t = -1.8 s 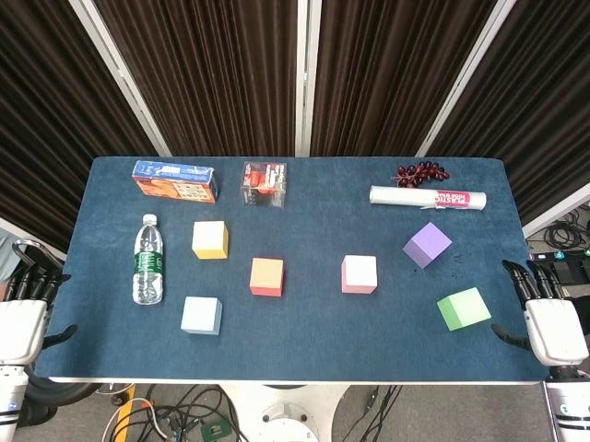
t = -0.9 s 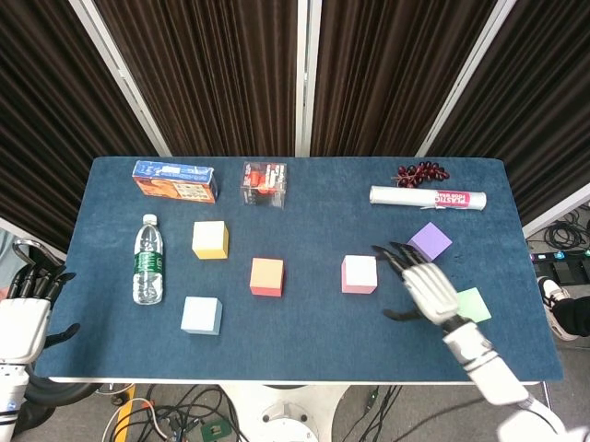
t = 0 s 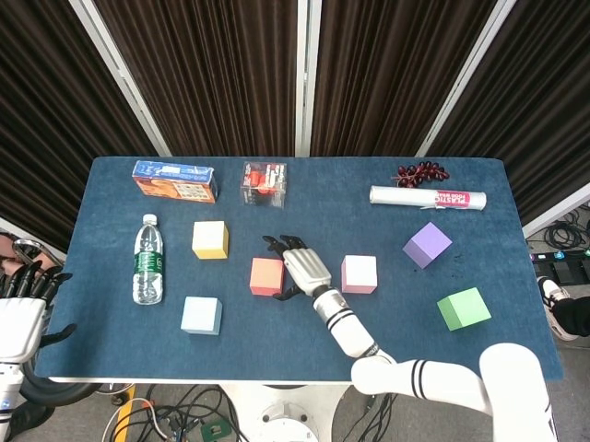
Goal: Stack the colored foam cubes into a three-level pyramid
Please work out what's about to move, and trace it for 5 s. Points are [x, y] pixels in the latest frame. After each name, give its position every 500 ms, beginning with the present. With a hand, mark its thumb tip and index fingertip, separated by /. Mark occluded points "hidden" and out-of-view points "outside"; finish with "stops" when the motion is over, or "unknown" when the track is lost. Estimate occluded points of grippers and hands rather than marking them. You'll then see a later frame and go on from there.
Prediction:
red foam cube: [267, 277] [281, 254] [304, 245] stops
pink foam cube: [360, 274] [360, 274] [360, 274] [360, 274] [360, 274] [360, 274] [359, 272] [357, 262] [350, 247] [340, 247] [336, 247]
right robot hand: [274, 296]/[263, 238] [286, 270]/[280, 218] [310, 260]/[302, 209] [310, 260]/[301, 209] [317, 260]/[306, 207] [377, 292]/[365, 229] [364, 287]/[357, 229] [355, 275]/[350, 220] [348, 260]/[341, 206] [337, 260]/[329, 206] [332, 260]/[324, 206]

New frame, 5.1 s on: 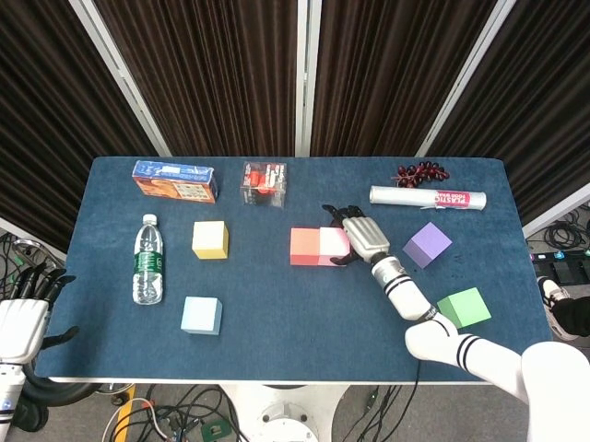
left robot hand: [77, 328]/[75, 277] [77, 328]/[75, 277] [77, 328]/[75, 277] [77, 328]/[75, 277] [77, 328]/[75, 277] [77, 328]/[75, 277] [78, 328]/[75, 277] [81, 327]/[79, 276] [80, 327]/[79, 276] [102, 312]/[106, 261] [153, 284]/[165, 233]
right robot hand: [331, 260]/[323, 206] [330, 261]/[322, 208] [330, 259]/[321, 206] [329, 259]/[319, 207] [329, 259]/[318, 207] [329, 259]/[318, 207] [327, 259]/[317, 207] [329, 258]/[319, 207] [328, 258]/[318, 208] [344, 253]/[336, 198] [385, 246]/[384, 185]

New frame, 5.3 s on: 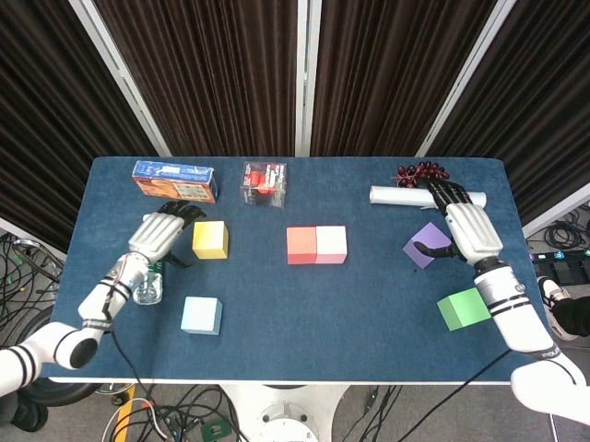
yellow foam cube: [210, 240] [210, 240] [223, 242] [250, 247] [268, 246] [271, 246] stops
left robot hand: [191, 265]/[206, 215] [206, 258]/[217, 215] [222, 258]/[230, 216] [250, 262]/[258, 220] [268, 262]/[276, 220] [271, 262]/[279, 219] [272, 262]/[281, 220] [272, 262]/[282, 220] [273, 262]/[284, 220] [270, 264]/[284, 219] [247, 266]/[263, 216]
right robot hand: [415, 243]/[419, 180] [420, 244]/[427, 181] [423, 244]/[428, 181] [429, 245]/[436, 184] [434, 243]/[442, 182] [436, 242]/[444, 180] [435, 242]/[443, 180] [434, 242]/[442, 180] [435, 242]/[444, 180] [432, 250]/[439, 190] [414, 263]/[415, 211]

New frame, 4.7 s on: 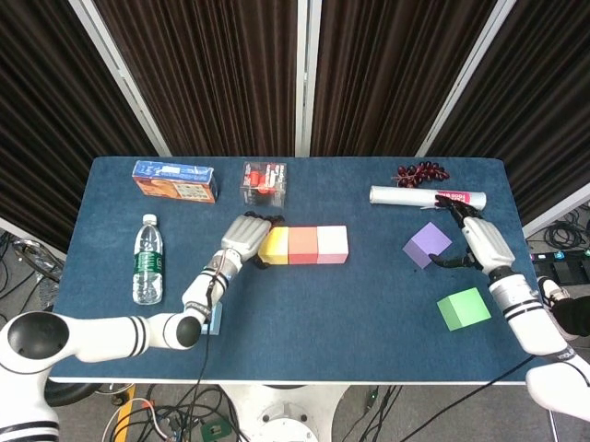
light blue foam cube: [202, 316] [202, 316] [202, 316] [202, 316] [202, 316] [202, 316] [202, 316] [202, 316] [202, 316] [205, 304] [239, 258]
left robot hand: [268, 266]/[283, 219] [233, 266]/[250, 214] [221, 272]/[236, 219] [219, 273]/[234, 220] [219, 273]/[233, 221] [206, 277]/[221, 222] [179, 310]/[199, 256] [179, 338]/[200, 284] [187, 338]/[206, 291] [196, 322]/[207, 282] [230, 276]/[243, 233]
right robot hand: [430, 255]/[436, 196] [404, 268]/[401, 221] [367, 271]/[365, 227] [353, 276]/[351, 232] [345, 282]/[344, 237] [369, 276]/[365, 227] [419, 253]/[420, 197] [421, 251]/[423, 195] [420, 252]/[422, 197] [425, 251]/[429, 196] [435, 250]/[442, 194]

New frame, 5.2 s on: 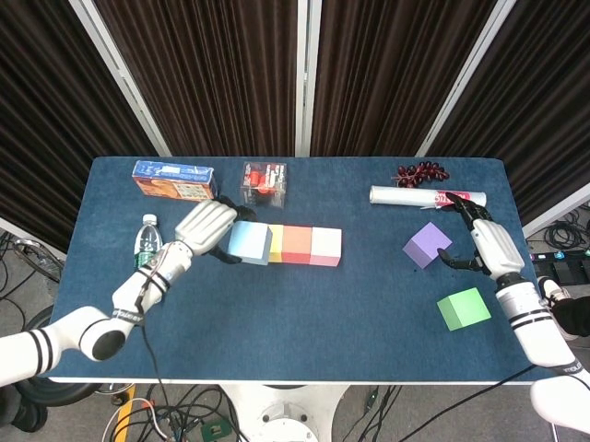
light blue foam cube: [250, 243] [269, 229] [278, 230] [283, 232] stops
left robot hand: [241, 261]/[255, 217] [261, 245]/[274, 202] [270, 244]/[283, 203] [276, 247]/[288, 206] stops

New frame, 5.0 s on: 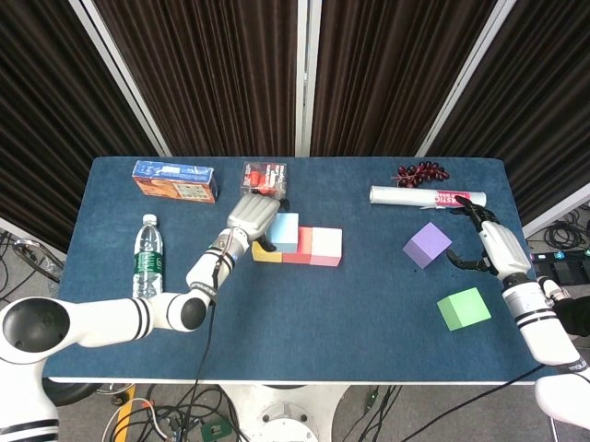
purple foam cube: [427, 245] [427, 245] [427, 245] [427, 245] [427, 245] [420, 245] [399, 246] [379, 248] [379, 248] [379, 247] [377, 241]
left robot hand: [275, 249]/[289, 206] [272, 250]/[290, 203] [247, 245]/[264, 190] [197, 254]/[205, 197] [177, 262]/[181, 205] [171, 260]/[172, 204] [162, 259]/[159, 203] [158, 259]/[151, 204] [157, 259]/[150, 204] [155, 259]/[148, 204] [153, 261]/[148, 205]
right robot hand: [447, 250]/[455, 196] [449, 250]/[457, 196] [456, 259]/[459, 206] [460, 266]/[451, 209] [448, 267]/[430, 211] [427, 265]/[407, 213] [403, 265]/[389, 212] [383, 267]/[369, 216] [388, 260]/[368, 212] [389, 259]/[370, 224] [387, 254]/[373, 218]

